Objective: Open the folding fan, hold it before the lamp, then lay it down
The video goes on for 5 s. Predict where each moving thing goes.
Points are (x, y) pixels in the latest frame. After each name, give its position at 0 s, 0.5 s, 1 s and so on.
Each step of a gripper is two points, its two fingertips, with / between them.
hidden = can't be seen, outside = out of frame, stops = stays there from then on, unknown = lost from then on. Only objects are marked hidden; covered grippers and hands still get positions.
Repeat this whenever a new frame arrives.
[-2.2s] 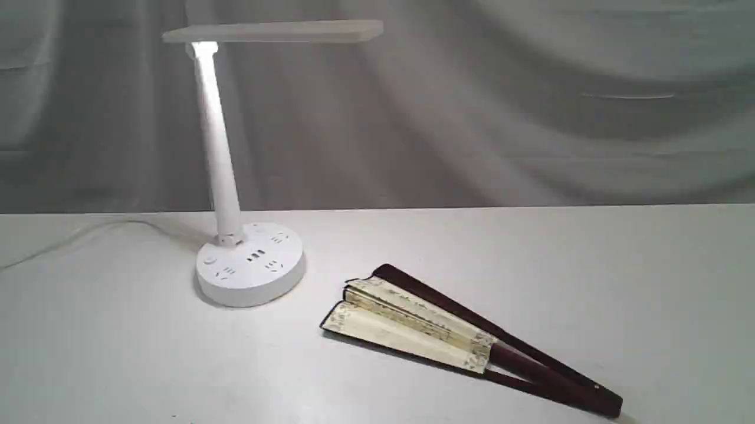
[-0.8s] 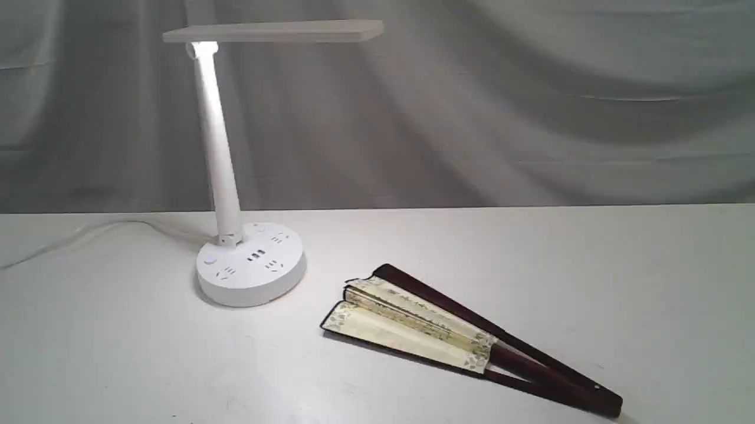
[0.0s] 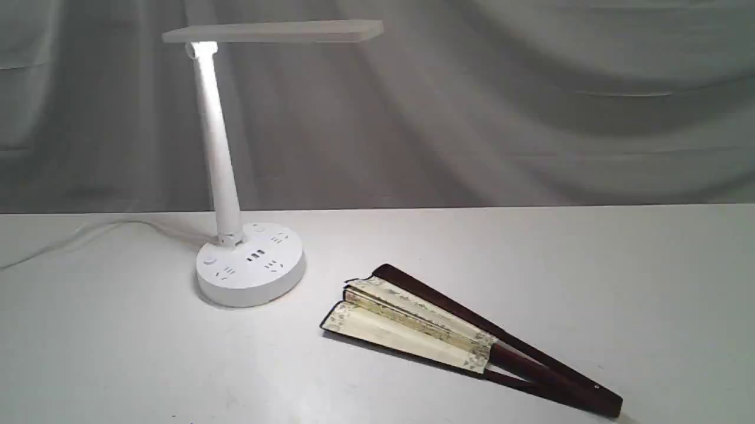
folding paper fan: (448, 336) (448, 336) (448, 336) (448, 336) (448, 336) (448, 336) (447, 336) (441, 337) (434, 338) (426, 328) (416, 316)
robot's left gripper: outside outside outside (34, 337)/(71, 339) (153, 349)/(184, 358) (222, 348)/(251, 356) (250, 336)/(278, 343) (252, 333)/(280, 340) (251, 336)/(279, 343) stops
robot's right gripper: outside outside (647, 251)/(696, 256) (577, 271)/(613, 278) (536, 252)/(565, 262) (498, 283)/(522, 297) (484, 305)/(506, 320) (457, 318)/(477, 335) (442, 327)/(454, 336) (434, 325)/(438, 330) (427, 299)/(431, 303)

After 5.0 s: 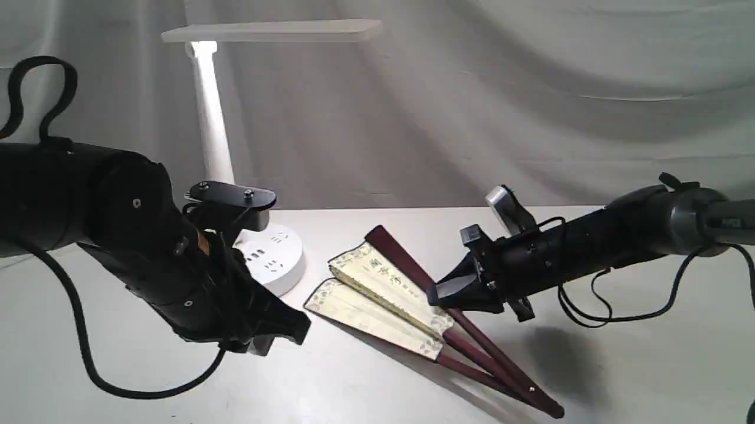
folding paper fan: (416, 316) (417, 279) (413, 268) (405, 261) (394, 260) (385, 258) (373, 261) (363, 262) (364, 274) (375, 291) (386, 309)
robot's left gripper: (248, 338)/(276, 347) (240, 303)/(268, 311) (206, 268)/(235, 271) (212, 293)/(236, 285) (270, 311)/(279, 289) (319, 295)/(316, 254) (319, 266)/(314, 225) (323, 269)/(318, 242) (325, 250)/(324, 246) (334, 255)/(334, 254) (357, 277)/(357, 276)
robot's right gripper: (427, 299)/(431, 303) (428, 261)/(431, 265) (424, 251)/(428, 256) (419, 241)/(422, 246) (410, 241)/(413, 246) (396, 238)/(399, 243) (386, 238)/(389, 244) (373, 240)/(376, 246) (368, 243)/(371, 249) (365, 241)/(376, 261) (365, 257)/(376, 280)

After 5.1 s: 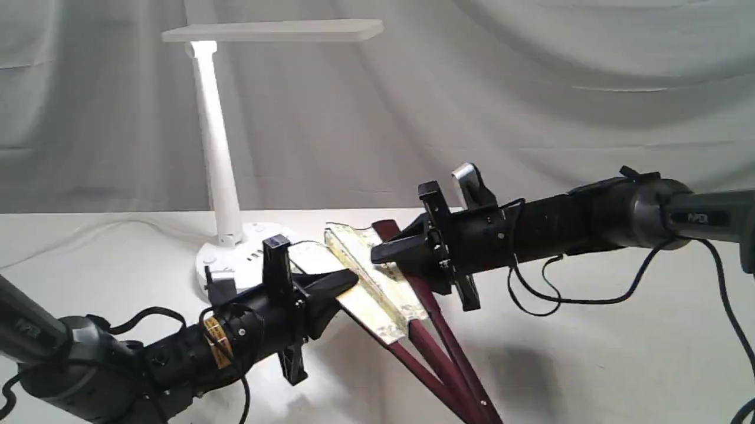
folding paper fan: (388, 312) (393, 306) (396, 300) (403, 299) (429, 284) (462, 273) (495, 277) (510, 269) (517, 259) (527, 257) (534, 251)
robot's left gripper: (359, 278)/(359, 278) (360, 267)/(360, 266) (368, 262)/(368, 261) (370, 265)/(370, 264) (364, 254)/(364, 253) (382, 260)/(382, 259) (403, 265)/(403, 264) (407, 254)/(407, 253) (400, 241)/(399, 240) (394, 239)/(394, 238) (393, 238)/(393, 237)
robot's right gripper: (372, 255)/(382, 278) (387, 252)/(389, 259) (384, 246)/(392, 265) (390, 250)/(392, 255) (429, 232)/(431, 238) (480, 228)/(481, 233) (553, 240)/(555, 246) (577, 224)/(578, 230) (635, 244)/(636, 251) (687, 252)/(687, 259) (703, 281)/(703, 289)

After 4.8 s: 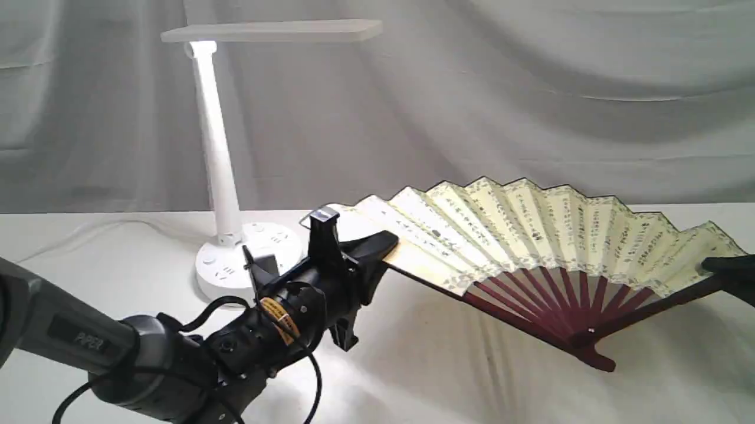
folding paper fan: (534, 256) (533, 245) (532, 234) (528, 229) (516, 228) (475, 231) (426, 217) (381, 188) (359, 176) (346, 170) (338, 147)
robot's left gripper: (394, 238)/(393, 237) (389, 234)/(389, 233) (382, 210)/(382, 209) (373, 198)/(373, 197) (368, 198)/(368, 196) (304, 222)/(304, 220) (221, 246)/(221, 244) (169, 217)/(168, 216) (147, 207)/(146, 205) (144, 189)/(142, 187) (126, 168)/(124, 165)
robot's right gripper: (703, 273)/(704, 280) (710, 270)/(710, 278) (721, 271)/(721, 279) (722, 270)/(722, 278) (719, 278)/(719, 286) (681, 254)/(681, 262) (629, 214)/(629, 222) (594, 175)/(593, 183) (577, 167)/(577, 175) (559, 158)/(558, 167) (557, 140)/(557, 149)

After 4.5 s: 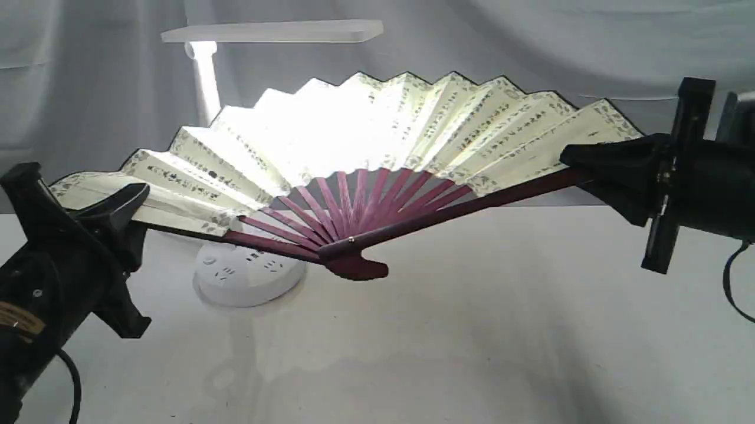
folding paper fan: (346, 170) (338, 147) (333, 129) (335, 132) (335, 132) (336, 132) (336, 133) (358, 165) (386, 205) (425, 207) (446, 245)
robot's left gripper: (144, 189)/(142, 187) (126, 168)/(124, 165) (131, 145)/(129, 142) (131, 147)/(129, 144) (131, 147)/(129, 144) (132, 147)/(130, 144) (132, 148)/(130, 145) (152, 176)/(151, 173) (190, 213)/(189, 210) (220, 224)/(219, 220) (260, 266)/(259, 263)
robot's right gripper: (559, 158)/(558, 167) (557, 140)/(557, 149) (558, 138)/(557, 148) (558, 139)/(557, 148) (558, 139)/(557, 148) (558, 139)/(557, 148) (558, 139)/(557, 148) (559, 146)/(559, 156) (582, 188)/(583, 198) (632, 202)/(633, 212) (646, 224)/(648, 234)

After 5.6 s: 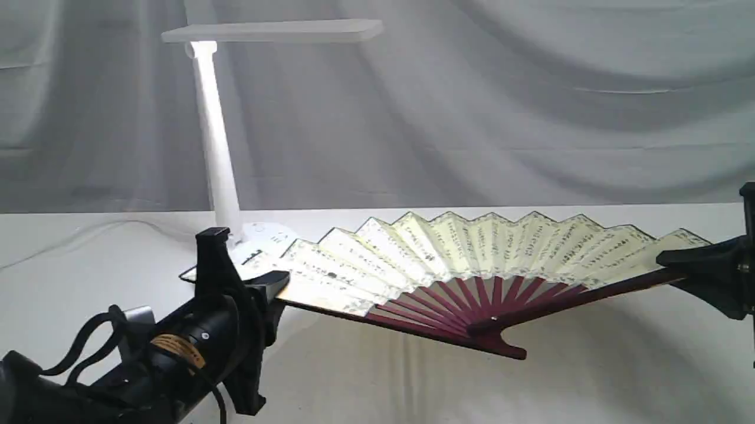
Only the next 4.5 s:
folding paper fan: (459, 274) (473, 302) (470, 319) (468, 326) (465, 330) (467, 329) (479, 330) (484, 332) (480, 332) (475, 333)
robot's left gripper: (285, 280)/(284, 278) (320, 300)/(319, 297) (318, 319)/(317, 316) (317, 327)/(316, 319) (311, 346)/(306, 322) (325, 322)/(320, 298) (324, 328)/(324, 275) (317, 336)/(330, 284) (266, 346)/(300, 300) (161, 281)/(205, 270)
robot's right gripper: (656, 264)/(657, 274) (656, 304)/(658, 314) (651, 325)/(653, 335) (648, 339)/(651, 349) (642, 348)/(651, 377) (646, 329)/(659, 373) (660, 327)/(680, 371) (691, 355)/(725, 396) (701, 347)/(741, 385) (648, 354)/(695, 376)

